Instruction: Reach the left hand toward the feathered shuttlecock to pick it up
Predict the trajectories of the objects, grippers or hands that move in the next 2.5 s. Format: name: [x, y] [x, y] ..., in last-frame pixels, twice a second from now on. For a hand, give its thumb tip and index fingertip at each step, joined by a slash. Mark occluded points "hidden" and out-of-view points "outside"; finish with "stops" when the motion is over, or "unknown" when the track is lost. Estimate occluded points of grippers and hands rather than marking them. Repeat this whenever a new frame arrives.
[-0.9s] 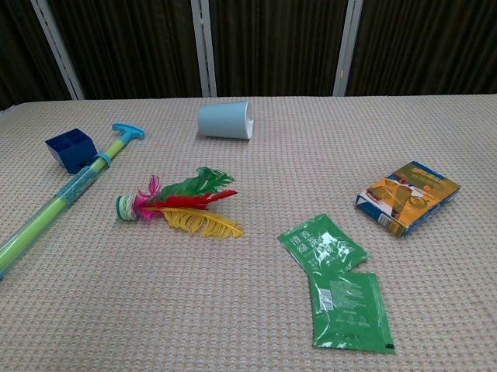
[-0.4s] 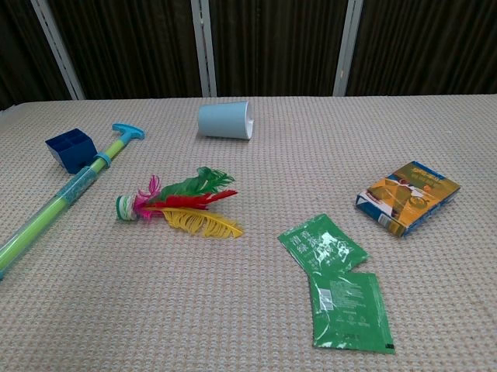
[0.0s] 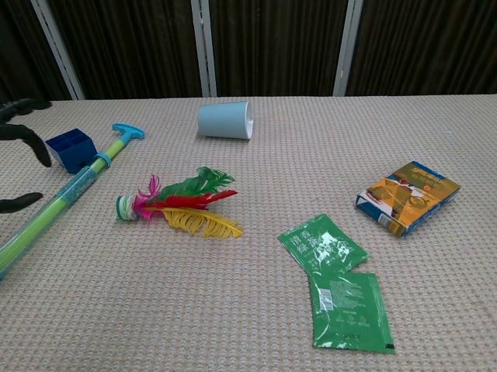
multicolored feathered shuttlecock: [179, 204] [179, 204] [179, 204] [176, 202] [152, 189] [89, 173]
five-fingered robot hand: [42, 195]/[49, 165] [148, 206]/[156, 172] [192, 212]/[200, 183] [212, 211]/[214, 186] [175, 175]/[171, 160] [79, 154]/[76, 149]

